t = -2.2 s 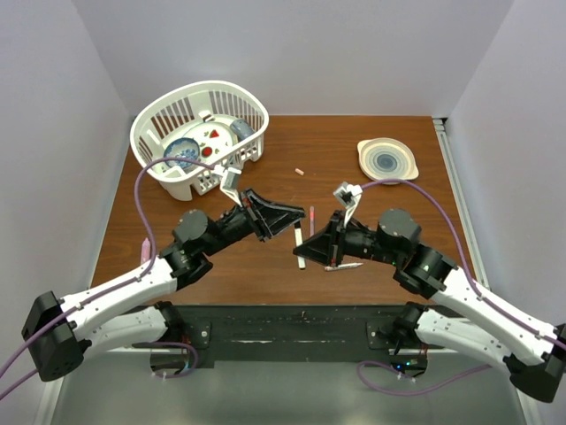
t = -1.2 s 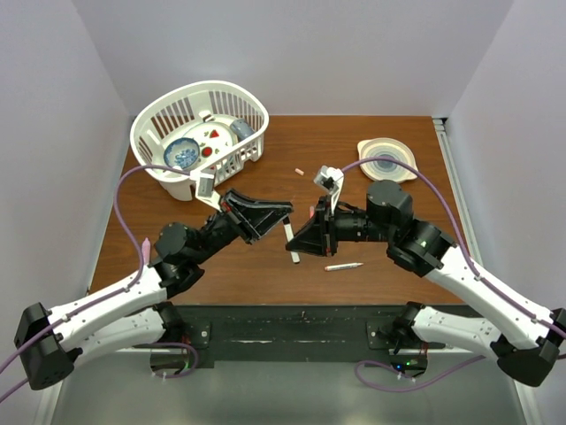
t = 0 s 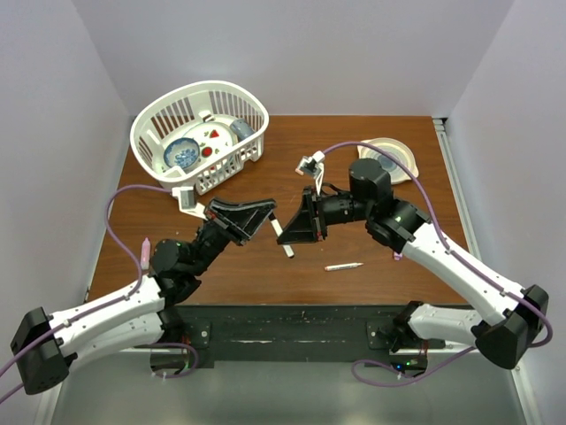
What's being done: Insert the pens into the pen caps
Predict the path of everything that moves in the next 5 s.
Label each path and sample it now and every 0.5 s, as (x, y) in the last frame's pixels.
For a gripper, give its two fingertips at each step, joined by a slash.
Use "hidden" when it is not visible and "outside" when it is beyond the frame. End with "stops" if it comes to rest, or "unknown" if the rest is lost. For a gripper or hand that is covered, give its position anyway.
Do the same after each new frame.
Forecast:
white marker with black cap: (281, 236) (284, 226) (287, 225) (286, 225) (284, 225) (284, 225) (284, 225) (284, 225) (284, 225) hidden hidden
white pen with peach tip: (344, 267) (344, 267) (344, 267) (344, 267) (344, 267) (344, 267) (344, 267) (341, 267) (335, 267) (326, 253) (318, 235)
robot's left gripper: (280, 209)/(280, 210) (298, 196)/(298, 196) (283, 196)/(284, 196) (282, 203)/(283, 203) (271, 195)/(294, 194) (298, 209)/(317, 224) (331, 244)/(341, 263) (334, 257)/(341, 274) (333, 265)/(333, 265) (320, 244)/(320, 244) (317, 237)/(317, 237)
robot's right gripper: (278, 234)/(278, 232) (293, 226)/(295, 220) (317, 250)/(331, 238) (326, 235)/(348, 233) (344, 234)/(370, 243) (344, 221)/(370, 229) (365, 205)/(390, 209) (367, 211)/(392, 214) (361, 208)/(385, 210) (337, 201)/(358, 206) (328, 212)/(340, 216)

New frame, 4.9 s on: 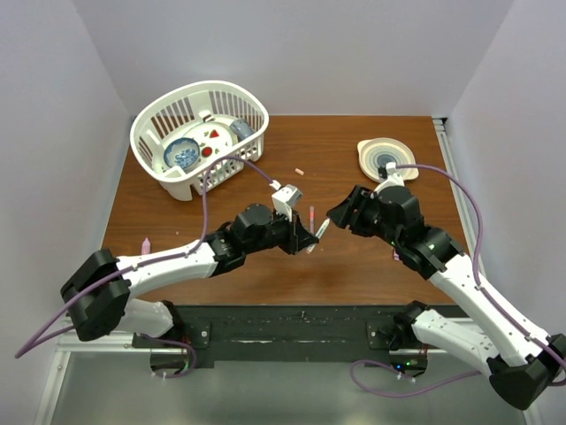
white pen with peach tip: (318, 236) (318, 233) (314, 229) (290, 214) (264, 198) (239, 201) (225, 202) (225, 202) (226, 205) (248, 219) (266, 227)
small peach pen cap: (300, 172) (300, 172) (300, 172) (300, 172) (300, 172) (300, 172) (300, 172) (304, 174) (310, 193) (302, 190) (290, 191)
robot's left gripper: (317, 238)/(317, 238) (319, 234)/(319, 234) (314, 233)/(318, 236) (315, 235)/(316, 235) (279, 206)/(280, 207) (235, 209)/(237, 209) (228, 210)/(230, 210) (228, 209)/(229, 210) (229, 211)/(231, 212) (256, 234)/(257, 235) (274, 236)/(274, 236)
robot's right gripper: (329, 212)/(344, 216) (324, 216)/(331, 218) (317, 214)/(318, 214) (313, 211)/(314, 211) (297, 186)/(311, 183) (289, 163)/(303, 158) (297, 164)/(310, 160) (300, 170)/(305, 168) (307, 186)/(308, 186) (307, 194)/(308, 194) (291, 189)/(291, 189)

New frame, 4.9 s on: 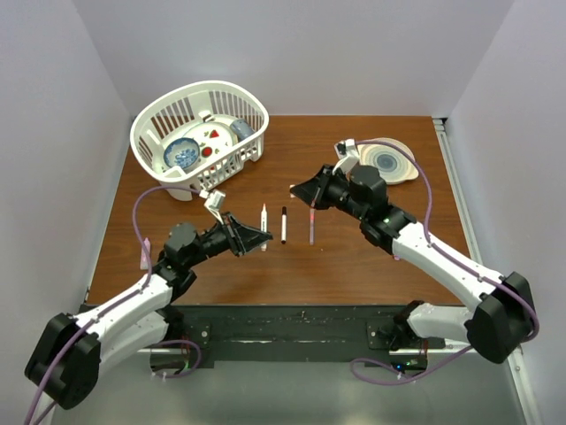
white pen with peach tip: (264, 227) (278, 228) stops
robot's left gripper: (271, 235)/(271, 236) (286, 236)/(286, 237) stops
robot's right gripper: (294, 188)/(294, 188) (285, 188)/(285, 188) (283, 191)/(283, 191) stops

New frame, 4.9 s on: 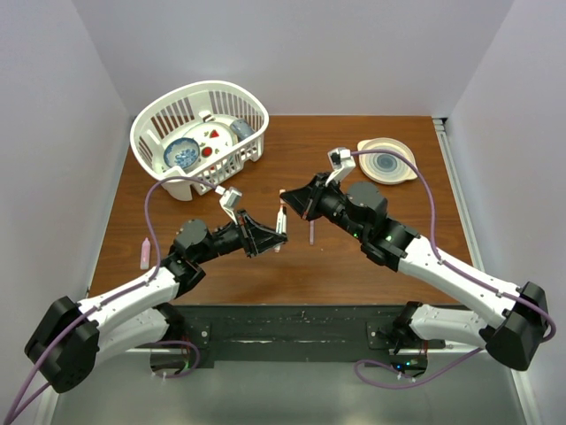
white pen with peach tip: (279, 228) (281, 226) (283, 225) (277, 223) (269, 224) (268, 231) (269, 232) (270, 235) (276, 240) (275, 245) (274, 247)
small peach pen cap: (282, 196) (284, 199) (285, 202) (279, 200) (270, 201) hidden hidden (272, 214) (280, 219) hidden hidden
robot's left gripper: (285, 236)/(286, 237) (286, 235)/(287, 235) (288, 234)/(289, 235) (287, 230)/(288, 230) (275, 232)/(275, 233) (275, 239)/(276, 240) (276, 241)/(277, 242) (277, 242)/(277, 243) (281, 247)/(282, 248) (278, 249)/(279, 250) (276, 254)/(277, 255)
robot's right gripper: (283, 194)/(284, 194) (283, 197)/(283, 197) (285, 204)/(286, 203) (282, 214)/(292, 212) (265, 199)/(282, 191) (256, 202)/(268, 194) (256, 202)/(266, 196) (261, 206)/(262, 205) (270, 214)/(272, 213) (268, 219)/(270, 219) (266, 225)/(268, 225)

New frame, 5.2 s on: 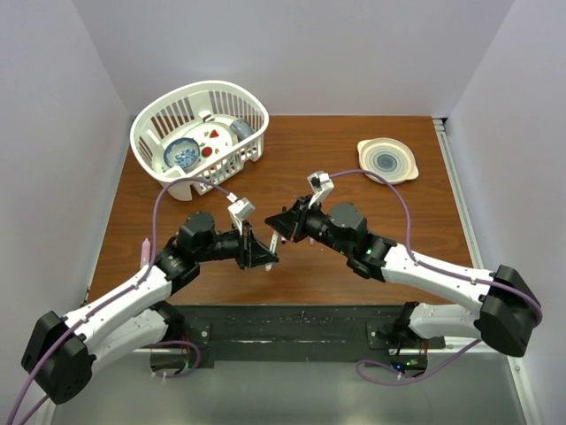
white pen with peach tip: (273, 248) (273, 250) (261, 231) (252, 219) (251, 232) (264, 230) (280, 232) stops
small peach pen cap: hidden hidden hidden (247, 198) (249, 213) (263, 212) (279, 217) stops
robot's left gripper: (277, 254)/(277, 254) (278, 258)/(278, 259) (280, 261)/(281, 261) (258, 223)/(259, 223) (254, 241)/(255, 241) (263, 237)/(267, 236) (237, 222)/(254, 219) (165, 221)/(187, 219) (145, 224)/(166, 222) (134, 228)/(158, 224) (104, 231)/(133, 216)
robot's right gripper: (265, 224)/(267, 224) (267, 231)/(268, 230) (264, 232)/(266, 232) (274, 250)/(290, 244) (291, 265)/(315, 257) (290, 270)/(315, 260) (287, 275)/(311, 265) (283, 277)/(307, 266) stops

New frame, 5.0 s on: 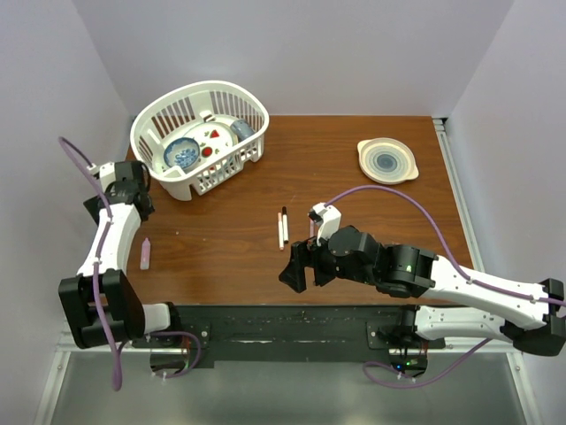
pink-purple highlighter: (145, 253) (145, 253) (145, 253) (145, 253) (151, 251) (167, 252) (220, 263) (266, 276) (276, 267) (281, 263) (280, 262)
robot's left gripper: (105, 231)/(133, 215) (113, 245)/(138, 226) (127, 262)/(150, 245) (134, 260)/(150, 245) (147, 254)/(153, 246) (162, 250)/(167, 245) (222, 260)/(228, 259) (267, 273)/(273, 275) (279, 256)/(284, 258) stops
robot's right gripper: (280, 276)/(306, 262) (279, 278)/(304, 264) (277, 278)/(302, 264) (276, 279)/(300, 266) (279, 281)/(302, 269) (278, 281)/(301, 268) (299, 273)/(322, 263) (299, 235)/(320, 234) (286, 241)/(303, 241) (285, 244)/(295, 244) (282, 247)/(284, 247)

